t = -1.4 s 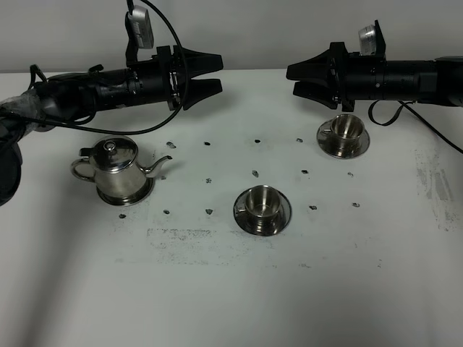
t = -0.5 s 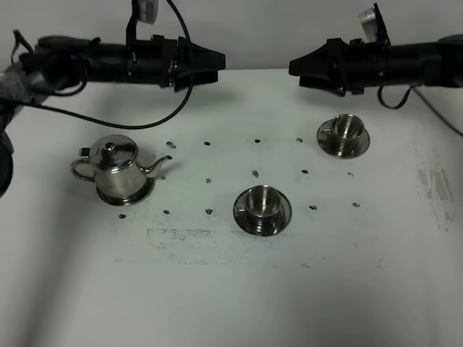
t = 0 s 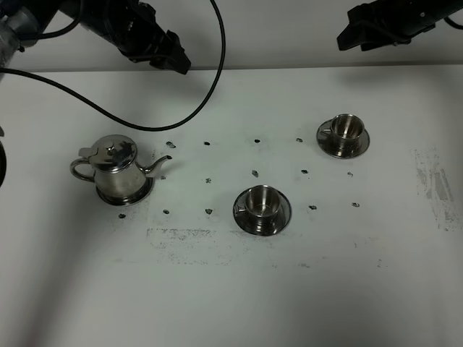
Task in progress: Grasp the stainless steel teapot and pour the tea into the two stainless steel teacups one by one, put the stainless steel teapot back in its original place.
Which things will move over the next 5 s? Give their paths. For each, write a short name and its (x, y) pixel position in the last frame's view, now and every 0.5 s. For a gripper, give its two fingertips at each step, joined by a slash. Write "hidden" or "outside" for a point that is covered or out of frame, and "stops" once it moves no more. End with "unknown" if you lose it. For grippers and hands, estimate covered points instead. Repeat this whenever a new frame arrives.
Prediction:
left gripper: (189, 67)/(181, 71) (152, 88)/(144, 87) (116, 109)/(108, 102) (80, 131)/(71, 118) (68, 133)/(61, 119) (62, 134)/(55, 118) (63, 132)/(57, 116) (64, 130)/(58, 114) (69, 136)/(65, 119) (76, 144)/(72, 126) (82, 153)/(79, 133)

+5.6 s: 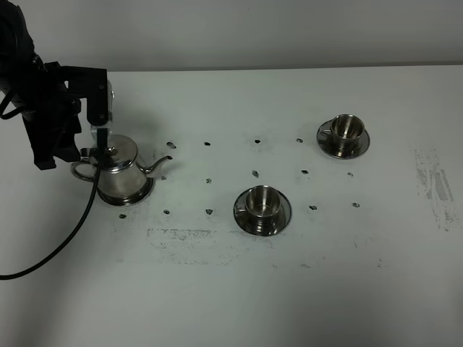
stainless steel teapot: (119, 168) (119, 168) (121, 168) (124, 168) (118, 154) (156, 134) (231, 107) (263, 96) (273, 92) (283, 88) (289, 86)
left gripper: (77, 157)/(79, 137) (88, 167)/(91, 151) (90, 171)/(92, 160) (93, 174)/(94, 166) (84, 162)/(86, 154) (122, 140)/(124, 133) (201, 112)/(203, 105) (235, 100)/(237, 93) (248, 95)/(249, 89) (260, 91)/(262, 85) (266, 86)/(268, 80)

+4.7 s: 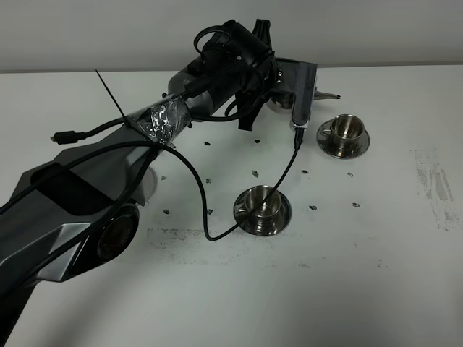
stainless steel teapot: (287, 87) (291, 86) (294, 87) (296, 89) (299, 87) (300, 85) (300, 84) (300, 83) (302, 82) stops
left gripper: (265, 90)/(266, 83) (267, 84)/(269, 78) (271, 81)/(274, 76) (274, 80)/(277, 74) (277, 77)/(280, 71) (279, 74)/(282, 69) (279, 73)/(282, 67) (280, 71)/(283, 66) (282, 70)/(285, 64) stops

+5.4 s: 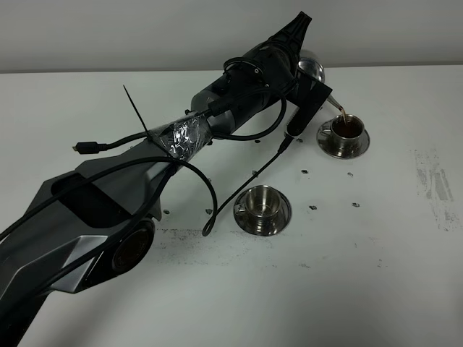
stainless steel teapot: (304, 79) (300, 84) (297, 88) (293, 93) (280, 119) (279, 129) (279, 135) (271, 126) (213, 136) (199, 147) (202, 149)
left gripper: (284, 67)/(287, 61) (278, 76)/(280, 70) (271, 86)/(273, 79) (265, 95)/(267, 89) (254, 128)/(254, 120) (254, 138)/(253, 131) (254, 144)/(254, 137) (245, 135)/(245, 128) (180, 141)/(183, 134) (168, 137)/(172, 131) (173, 135)/(177, 130)

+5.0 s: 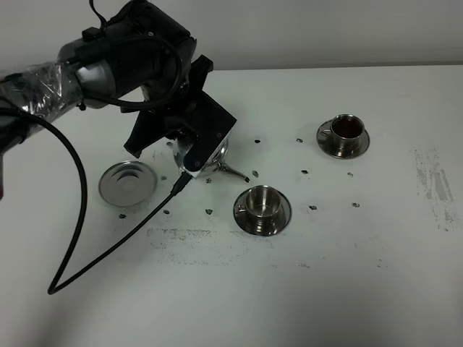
stainless steel teapot: (202, 149) (207, 149) (212, 149) (215, 147) (217, 144) (220, 141) (222, 141) (225, 140) (225, 140) (224, 140) (221, 145)
left gripper: (173, 135)/(177, 130) (180, 134)/(184, 129) (187, 132)/(191, 127) (192, 129)/(196, 124) (195, 125)/(199, 120) (198, 121)/(203, 116) (201, 121)/(205, 116) (205, 120)/(209, 115) (205, 120)/(209, 115) (205, 119)/(209, 114) (198, 126)/(203, 121)

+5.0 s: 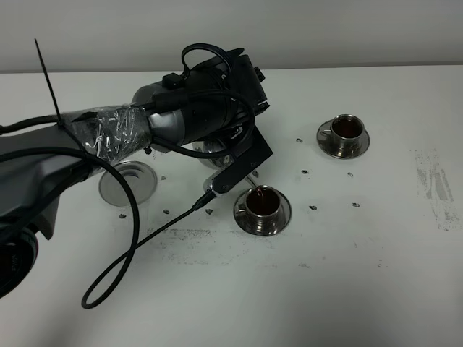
stainless steel teapot: (221, 145) (213, 153) (204, 163) (191, 180) (188, 196) (187, 193) (150, 173) (104, 151) (122, 153) (123, 160) (125, 168)
left gripper: (198, 126)/(203, 121) (186, 138)/(191, 133) (172, 157)/(175, 151) (157, 180)/(160, 174) (154, 203)/(156, 196) (153, 200)/(156, 193) (125, 191)/(123, 185) (90, 181)/(83, 178) (109, 183)/(103, 180) (110, 191)/(104, 188) (111, 199)/(105, 196)

